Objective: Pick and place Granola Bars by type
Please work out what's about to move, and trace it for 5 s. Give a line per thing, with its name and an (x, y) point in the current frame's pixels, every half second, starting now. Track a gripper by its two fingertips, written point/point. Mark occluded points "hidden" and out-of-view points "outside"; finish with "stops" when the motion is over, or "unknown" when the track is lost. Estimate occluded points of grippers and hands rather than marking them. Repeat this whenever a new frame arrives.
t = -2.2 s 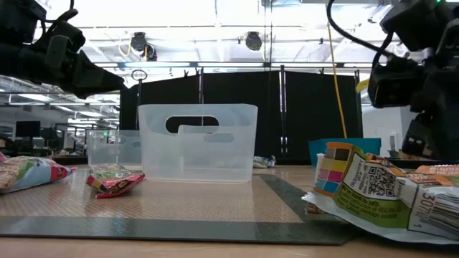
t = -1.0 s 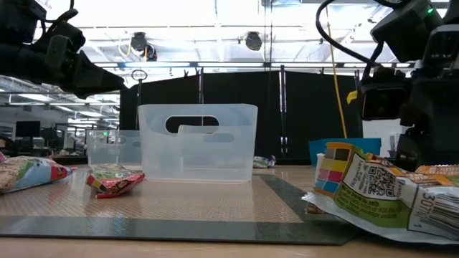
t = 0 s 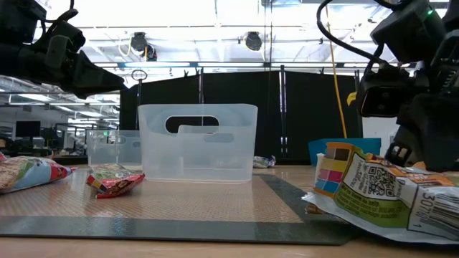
blue and orange granola bar: (427, 176) (382, 148) (337, 121) (313, 109) (305, 106) (303, 97) (314, 92) (330, 114) (333, 130) (336, 134) (339, 135)
robot's right gripper: (424, 191)/(423, 192) (392, 149)/(392, 149) (351, 86)/(351, 86) (325, 82)/(325, 82) (321, 87)/(321, 87) (316, 76)/(316, 76) (324, 72)/(324, 72) (344, 100)/(344, 100) (341, 112)/(341, 112) (347, 118)/(347, 118) (348, 119)/(348, 119)

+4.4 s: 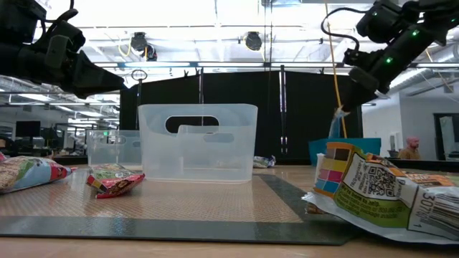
blue and orange granola bar: (335, 133) (338, 135) (341, 135) (344, 139) (344, 146) (345, 146) (348, 147) hidden hidden hidden hidden
robot's right gripper: (344, 116)/(344, 116) (348, 120)/(348, 120) (346, 117)/(347, 117) (342, 111)/(344, 111) (334, 122)/(336, 123) (339, 127)/(339, 127) (351, 135)/(351, 135) (353, 140)/(353, 140) (323, 130)/(323, 130) (364, 87)/(364, 87) (411, 59)/(411, 59)

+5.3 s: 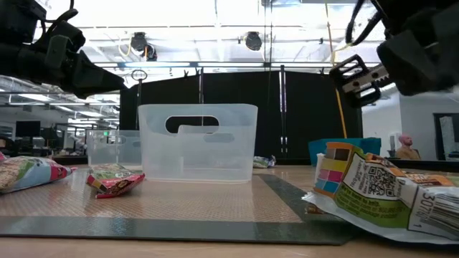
green and white granola bar: (393, 196) (393, 196) (384, 194) (366, 183) (363, 175) (358, 174) stops
robot's right gripper: (443, 92)/(443, 92) outside outside (421, 214)/(421, 214) (382, 177)/(382, 177) (364, 165)/(364, 165) (363, 146)/(346, 142) (346, 172)/(320, 159) (346, 184)/(322, 172) (336, 180)/(315, 170) (335, 187)/(318, 177)

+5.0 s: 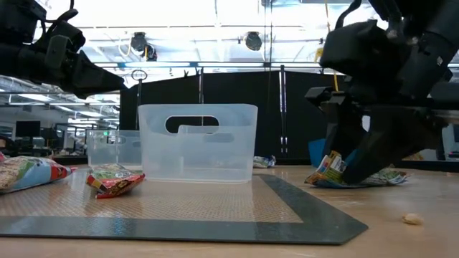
green and white granola bar: (354, 174) (356, 174) (361, 175) (354, 121) (342, 104) (328, 97) (325, 100) (337, 116) (347, 129) (347, 129) hidden
robot's right gripper: (335, 187)/(318, 177) (329, 181)/(312, 172) (322, 177)/(321, 177) (318, 110)/(318, 110) (318, 60)/(318, 60) (301, 70)/(301, 70) (314, 94)/(314, 94) (332, 113)/(332, 113) (336, 121)/(336, 121) stops

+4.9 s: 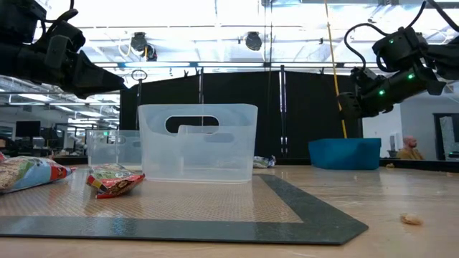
robot's left gripper: (125, 85)/(124, 81) (125, 85)/(124, 81) (125, 85)/(124, 81) (125, 85)/(124, 80) (125, 85)/(124, 81) (125, 85)/(124, 80) (125, 85)/(124, 80) (125, 85)/(124, 81) (126, 82)/(124, 77) (127, 76)/(126, 69) (144, 58)/(149, 53)
robot's right gripper: (337, 121)/(339, 121) (330, 117)/(332, 117) (322, 102)/(324, 103) (337, 93)/(339, 94) (345, 94)/(347, 95) (343, 96)/(345, 96) (343, 83)/(343, 83) (343, 88)/(343, 88) stops

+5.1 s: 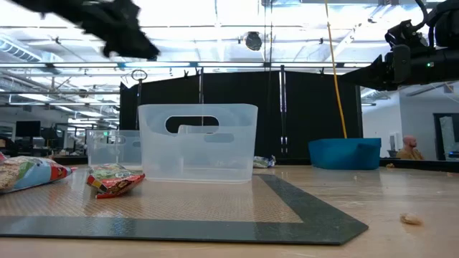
robot's left gripper: (158, 60)/(164, 57) (208, 111)/(214, 111) (218, 149)/(223, 151) (210, 154)/(215, 157) (215, 146)/(218, 152) (212, 147)/(215, 153) (212, 152)/(216, 158) (210, 154)/(215, 158) (209, 156)/(209, 156) (214, 154)/(214, 154) (220, 108)/(221, 108)

